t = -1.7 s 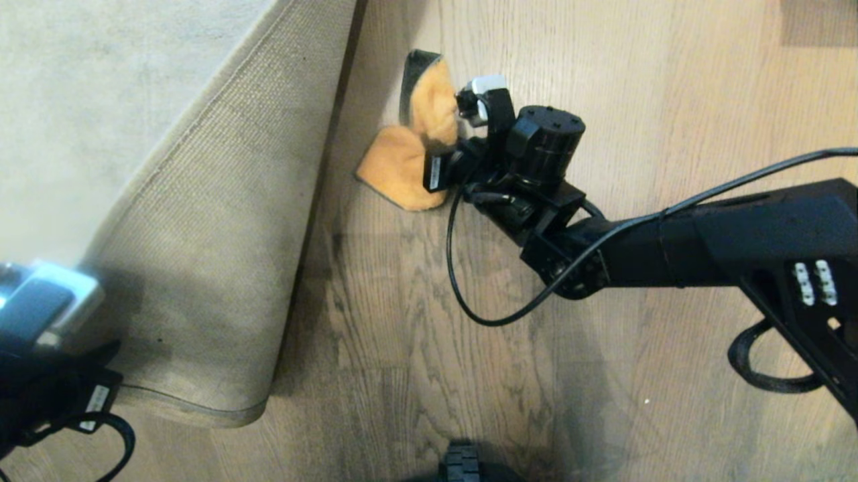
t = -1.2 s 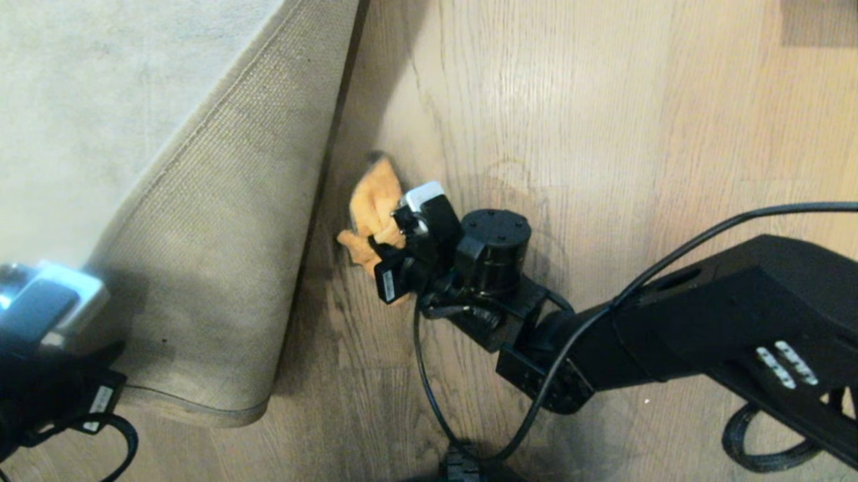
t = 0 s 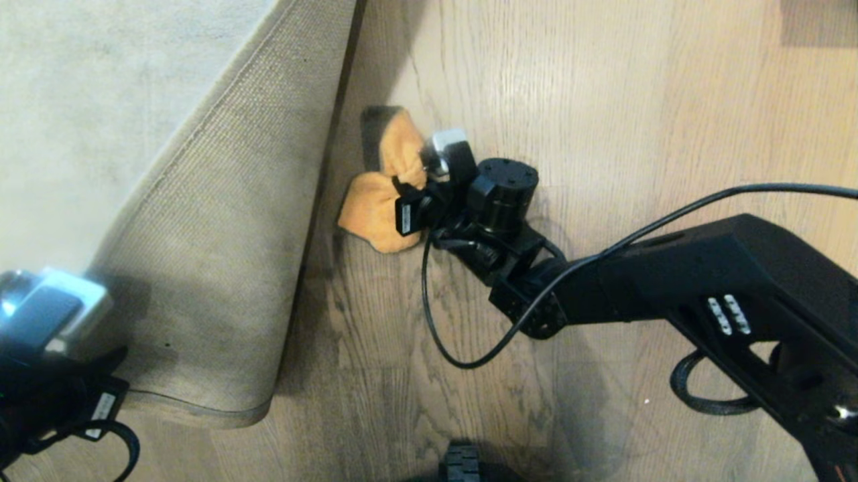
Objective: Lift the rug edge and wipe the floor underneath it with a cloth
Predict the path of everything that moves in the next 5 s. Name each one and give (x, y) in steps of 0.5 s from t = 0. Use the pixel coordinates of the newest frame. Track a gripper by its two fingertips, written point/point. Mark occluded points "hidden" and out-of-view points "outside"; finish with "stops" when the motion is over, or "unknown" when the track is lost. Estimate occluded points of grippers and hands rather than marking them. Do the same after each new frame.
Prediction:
orange and gray cloth: (387, 185) (395, 192) (403, 199) (386, 232) (369, 258) (366, 257) (369, 243) (377, 221) (386, 197) (400, 154) (408, 143)
robot's right gripper: (394, 174)/(404, 170) (452, 121)/(462, 119) (436, 159)/(446, 156) (364, 263)/(375, 256) (360, 276)/(370, 269) (358, 280)/(368, 273) (357, 263)/(368, 257) (370, 230)/(381, 226) (390, 186)/(400, 183) (413, 140)/(423, 137) (420, 132)/(430, 130)

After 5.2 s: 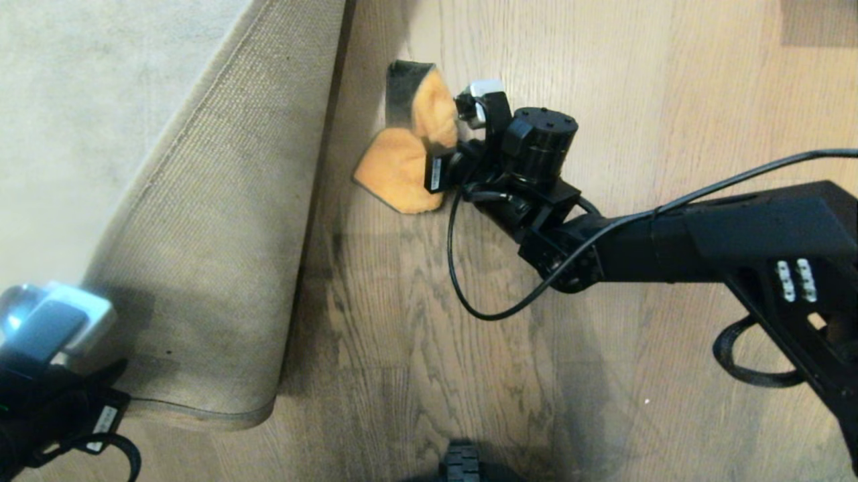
orange and gray cloth: (410, 142) (427, 150) (459, 165) (495, 182) (529, 194) (592, 186) (707, 203) (788, 273) (818, 365) (821, 432) (824, 462)
robot's right gripper: (425, 134)/(435, 132) (444, 143)/(454, 140) (470, 161)/(480, 159) (516, 184)/(525, 181) (552, 191)/(561, 189) (608, 182)/(618, 180) (716, 186)/(729, 185) (824, 266)/(842, 265) outside outside outside

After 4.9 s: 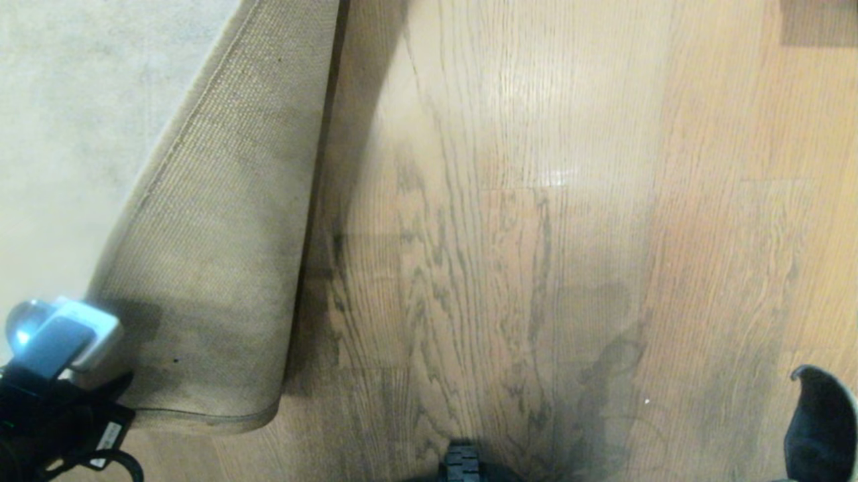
light gray rug: (160, 199) (160, 199) (160, 199) (160, 199) (160, 199) (160, 199) (158, 202) (160, 201) (161, 200) (164, 199) (184, 187)
robot's left gripper: (126, 398)/(136, 402) (124, 401)/(134, 404) (123, 400)/(133, 404) (121, 401)/(131, 405) (121, 402)/(131, 406) (123, 403)/(133, 406) (124, 413)/(134, 416) (129, 412)/(138, 416) (138, 409)/(147, 413) (147, 405)/(156, 409) (150, 402)/(161, 407)

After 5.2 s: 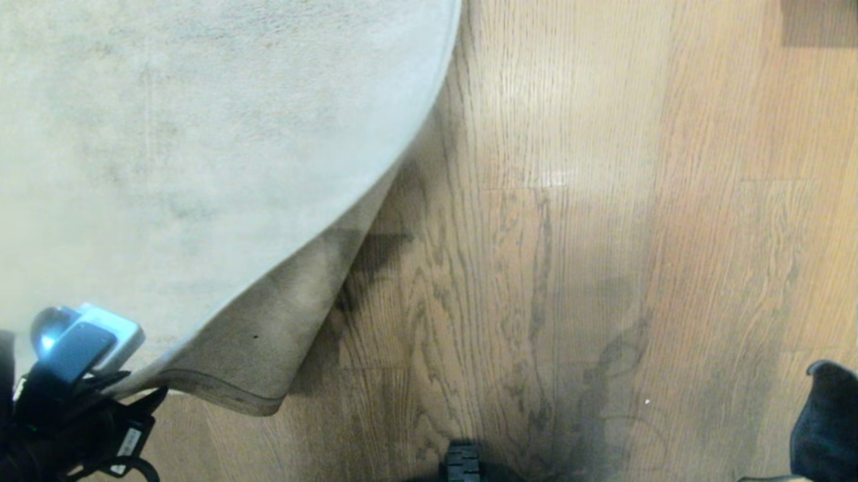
light gray rug: (196, 181) (212, 187) (229, 194) (236, 197) stops
robot's left gripper: (141, 398)/(174, 412) (141, 389)/(206, 414) (152, 387)/(224, 420) (185, 386)/(256, 419) (238, 397)/(248, 401) (267, 403)/(269, 404) (275, 414)/(276, 415) (335, 386)/(336, 386) (390, 374)/(392, 375) (406, 395)/(407, 396) (416, 388)/(417, 388)

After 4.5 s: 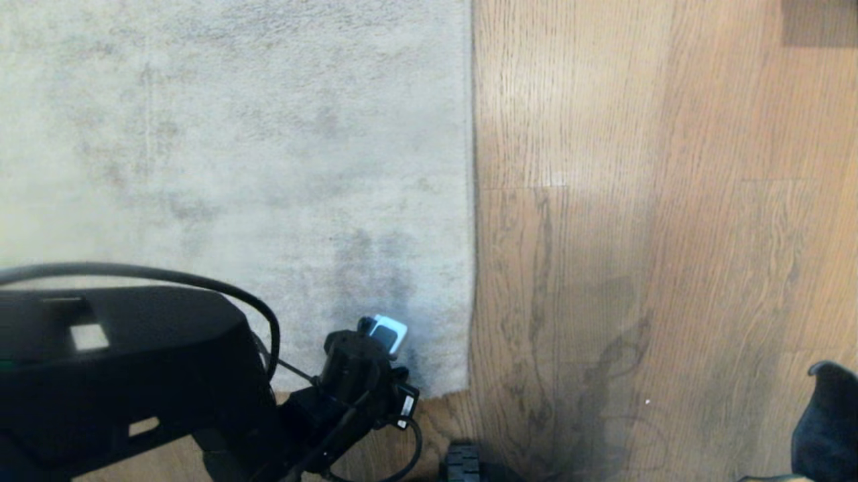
robot's left gripper: (405, 394)/(406, 395) (416, 389)/(417, 390) (416, 383)/(418, 384) (420, 382)/(422, 383) (424, 382)/(426, 382) (432, 376)/(433, 377) (434, 376)/(435, 377) (427, 364)/(428, 365) (384, 373)/(385, 374) (296, 394)/(298, 395) (181, 412)/(183, 412)

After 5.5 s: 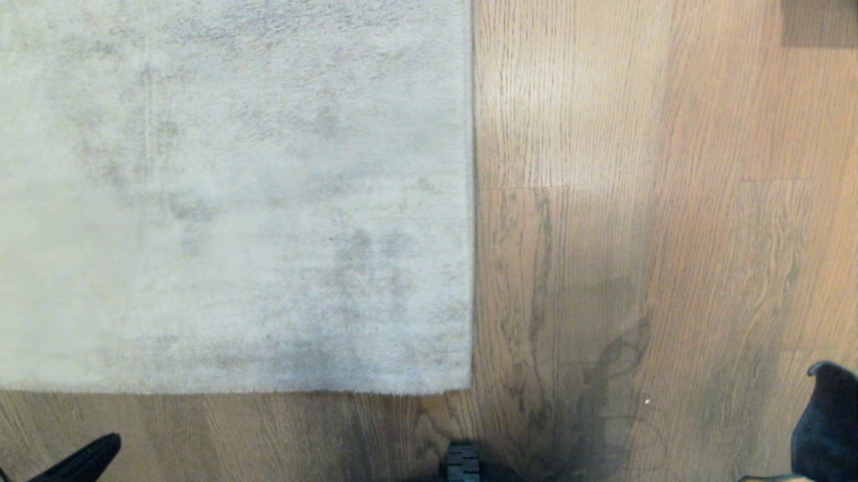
robot's left gripper: (132, 456)/(134, 456) outside outside outside outside outside outside outside stops

